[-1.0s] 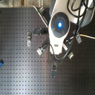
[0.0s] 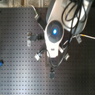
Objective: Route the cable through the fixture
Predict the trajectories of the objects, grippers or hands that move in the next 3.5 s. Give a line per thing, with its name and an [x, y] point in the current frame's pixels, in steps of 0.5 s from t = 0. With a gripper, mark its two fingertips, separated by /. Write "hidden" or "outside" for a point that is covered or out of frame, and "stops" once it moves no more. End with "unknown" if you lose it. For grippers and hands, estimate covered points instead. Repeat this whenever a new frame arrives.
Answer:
white cable with colored tape: [57, 37] [56, 38] [55, 38] [55, 37] [54, 37] [55, 38] stops
robot's right gripper: [51, 40]/[51, 39] [49, 43]/[49, 42] [46, 43]/[46, 42] [46, 44]/[46, 43] [45, 43]/[45, 42] [46, 45]/[46, 45] [46, 45]/[46, 44] [47, 44]/[47, 43]

